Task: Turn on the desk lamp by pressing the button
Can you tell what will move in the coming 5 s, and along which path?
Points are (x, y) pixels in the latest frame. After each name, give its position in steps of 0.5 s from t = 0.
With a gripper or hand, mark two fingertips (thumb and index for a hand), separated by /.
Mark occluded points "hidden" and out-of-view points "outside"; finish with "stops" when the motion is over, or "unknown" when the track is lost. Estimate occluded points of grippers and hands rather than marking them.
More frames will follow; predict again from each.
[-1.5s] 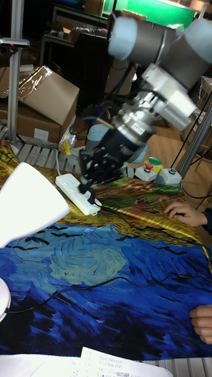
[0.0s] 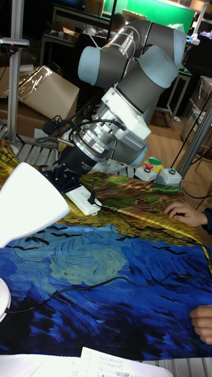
white desk lamp: (12, 242) (12, 242) (12, 242) (12, 242) (12, 242) (12, 242) (13, 241) (15, 241) (23, 240) (54, 238) (79, 236)
black robot gripper: (41, 198)/(44, 200) (29, 205)/(32, 207) (17, 215)/(20, 217) (5, 227)/(7, 229) (0, 233)/(2, 236) (0, 235)/(2, 238) outside outside outside outside (2, 250)/(3, 253)
hand on the left: (174, 217)/(169, 218) (174, 217)/(169, 218) (174, 217)/(169, 218) (174, 217)/(169, 218) (174, 217)/(169, 218) (174, 217)/(169, 218) (169, 235)/(162, 236) (160, 265)/(150, 268) (159, 282)/(147, 285) (176, 274)/(166, 276) (191, 268)/(183, 269)
hand on the right: (198, 308)/(191, 315) (198, 308)/(191, 315) (198, 308)/(191, 315) (198, 308)/(191, 315) (198, 308)/(191, 315) (198, 308)/(191, 315) (197, 308)/(191, 315) (194, 307)/(190, 315) (192, 307)/(189, 315) stops

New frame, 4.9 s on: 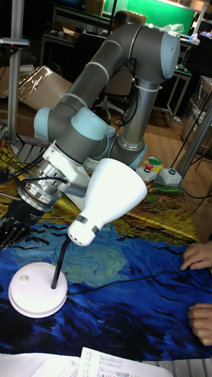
white desk lamp: (79, 236) (82, 235) (85, 234) (89, 233) (93, 232) (97, 231) (100, 230) (102, 230) stops
black robot gripper: (0, 248)/(1, 251) (8, 257)/(10, 260) (15, 266)/(18, 268) (23, 271)/(26, 273) (32, 272)/(34, 274) (41, 273)/(42, 275) (45, 272)/(46, 274) (47, 272)/(49, 274) (46, 266)/(48, 268) (39, 250)/(41, 252) (32, 234)/(34, 236)
hand on the left: (190, 268)/(182, 269) (193, 267)/(185, 268) (195, 266)/(189, 267) (197, 265)/(191, 266) (199, 264)/(193, 264) (201, 262)/(195, 263) (202, 262)/(196, 263) (203, 262)/(198, 263) (204, 262)/(198, 263) (203, 262)/(197, 262) (203, 262)/(196, 262)

